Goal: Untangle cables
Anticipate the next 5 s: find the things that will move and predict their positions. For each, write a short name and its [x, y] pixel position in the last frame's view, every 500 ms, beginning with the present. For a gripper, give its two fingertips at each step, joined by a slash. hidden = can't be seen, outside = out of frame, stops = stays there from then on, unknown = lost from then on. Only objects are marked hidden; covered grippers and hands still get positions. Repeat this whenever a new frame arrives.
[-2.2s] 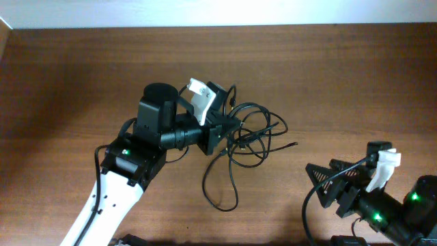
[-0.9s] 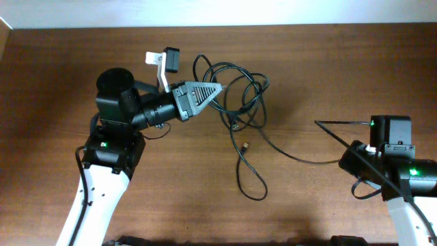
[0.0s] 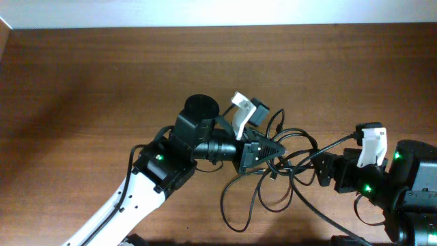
black cable with silver plug: [287, 167] [288, 170] [288, 170] [283, 163] [273, 152] [282, 146] [288, 139] [296, 129] [274, 107] [224, 90] [245, 121]
thick black cable with gold plug: [288, 150] [291, 155] [293, 155] [288, 148] [280, 138] [286, 134] [290, 128] [295, 118] [270, 99] [216, 95] [233, 119]
long thin black cable: [261, 183] [264, 187] [264, 187] [260, 183] [254, 179] [254, 175] [257, 167] [261, 156] [257, 131] [238, 129] [251, 145]
robot's left gripper: [284, 150]/[284, 150] [289, 162]/[289, 162] [285, 163]/[285, 163] [291, 154]/[291, 154] [272, 140]/[272, 141] [282, 128]/[282, 128] [276, 127]/[276, 128] [288, 124]/[288, 125] [264, 86]/[264, 86] [192, 60]/[192, 60] [242, 107]/[242, 107]
robot's right gripper: [312, 153]/[343, 151] [307, 149]/[338, 144] [308, 144]/[340, 139] [306, 160]/[338, 158] [299, 154]/[327, 149] [296, 171]/[323, 173] [296, 166]/[322, 166] [296, 149]/[316, 162] [307, 152]/[332, 166] [314, 154]/[342, 167] [292, 162]/[315, 153]

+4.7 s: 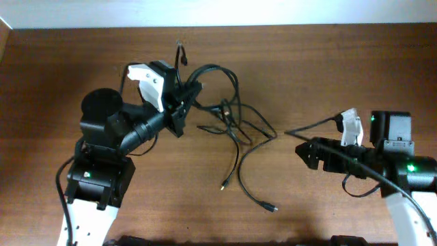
black cable with silver plug: [229, 113] [257, 127] [285, 141] [315, 136] [346, 127] [364, 84] [373, 112] [380, 135] [380, 135] [387, 142] [410, 169]
thick black cable with gold plug: [218, 113] [243, 123] [267, 133] [252, 136] [227, 136] [217, 137] stops
long thin black cable: [242, 140] [256, 148] [270, 156] [269, 160] [265, 164] [264, 167] stops
robot's left gripper: [199, 83]/[199, 83] [263, 123]/[263, 123] [281, 120]/[281, 120] [212, 125]/[212, 125] [197, 129]/[197, 129] [199, 132]/[199, 132] [202, 133]/[202, 133] [202, 137]/[202, 137] stops
robot's right gripper: [298, 149]/[323, 153] [292, 163]/[315, 153] [291, 173]/[306, 164] [319, 102]/[319, 102] outside outside outside [418, 87]/outside [336, 120]/[368, 128] [339, 134]/[368, 146] [417, 151]/[432, 178]

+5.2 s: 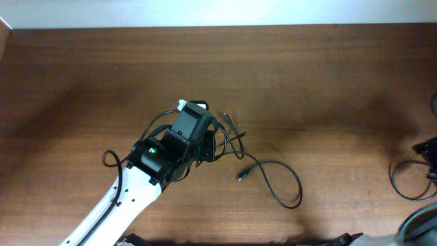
thick black cable with gold plug: [218, 139] [239, 135] [255, 156] [267, 170] [267, 172] [265, 171] [259, 165] [252, 165] [251, 170] [249, 174] [249, 177]
long thin black cable: [265, 169] [271, 169] [282, 184] [288, 194] [288, 195] [289, 195] [289, 197] [283, 196] [283, 197] [283, 198] [282, 202]
robot's left gripper: [204, 139]/[204, 139] [228, 131]/[228, 131] [259, 155]/[259, 155] [261, 164]/[261, 164] [259, 165]/[259, 165] [252, 156]/[254, 162] [245, 152]/[250, 165] [235, 137]/[249, 166] [235, 136]/[249, 165] [235, 136]/[249, 165] [248, 152]/[250, 167]
robot's right gripper: [416, 147]/[431, 174] [334, 136]/[361, 137] [278, 176]/[286, 163] [280, 174]/[290, 160] [284, 168]/[284, 167] [288, 169]/[288, 169] [281, 155]/[281, 155] [276, 162]/[276, 162] [276, 165]/[276, 165] [274, 167]/[274, 167] [274, 168]/[274, 168]

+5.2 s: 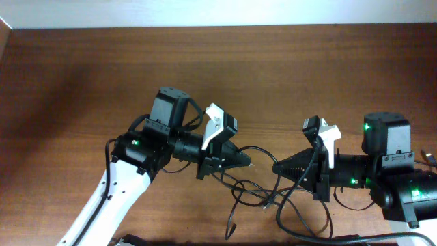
thick black cable with gold plug: [249, 178] [261, 154] [255, 129] [250, 104] [245, 98] [240, 95] [240, 115] [246, 147] [289, 140] [367, 89] [396, 96]
long thin black cable: [281, 204] [282, 195] [278, 190] [275, 185] [273, 183] [273, 187] [270, 193] [271, 193] [271, 194] [267, 193] [266, 193]
robot's left gripper: [250, 162]/[250, 162] [261, 116]/[261, 116] [263, 85]/[263, 85] [245, 69]/[245, 69] [242, 88]/[242, 88] [229, 67]/[229, 67] [229, 80]/[229, 80] [239, 133]/[239, 133] [262, 124]/[253, 156] [236, 108]/[257, 121] [235, 107]/[256, 120]
robot's right gripper: [274, 168]/[274, 168] [273, 162]/[295, 152] [276, 130]/[304, 136] [281, 144]/[313, 153] [261, 132]/[286, 140] [256, 149]/[284, 150] [262, 145]/[288, 141] [270, 150]/[296, 128] [292, 125]/[292, 125] [391, 85]/[391, 85] outside

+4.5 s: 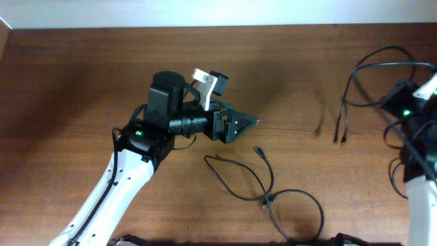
thick black cable with gold plug: [372, 85] [398, 97] [415, 107] [406, 111] stops
long thin black cable: [266, 193] [266, 193] [266, 193] [266, 193] [266, 193] [266, 193] [263, 195] [260, 198] [280, 155] [318, 82] [350, 71]
robot's left gripper: [236, 108]/[257, 120] [235, 107]/[256, 120] [235, 107]/[256, 120] [234, 107]/[256, 119] [234, 107]/[256, 119] [170, 106]/[205, 106] stops
robot's right gripper: [398, 82]/[398, 82] outside outside [422, 82]/outside [298, 150]/[326, 152] [257, 186]/[279, 172] [231, 212]/[250, 195] [218, 218]/[235, 203] [246, 191]/[246, 191] [335, 20]/[335, 20] [343, 51]/[356, 57]

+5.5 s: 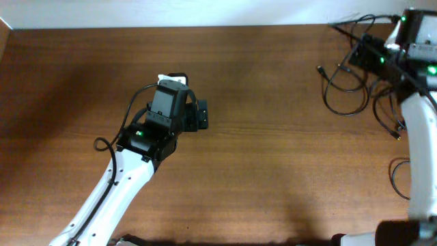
robot's left gripper: [168, 106]/[203, 106] [168, 106]/[203, 105] [168, 106]/[203, 105] [168, 106]/[203, 105] [168, 106]/[203, 105] [168, 106]/[203, 105] [161, 101]/[199, 100] [136, 131]/[178, 130] [132, 142]/[167, 139] [123, 150]/[159, 149] [125, 149]/[161, 149]
robot's right gripper: [356, 47]/[387, 60] [299, 118]/[333, 122] [284, 147]/[318, 146] stops

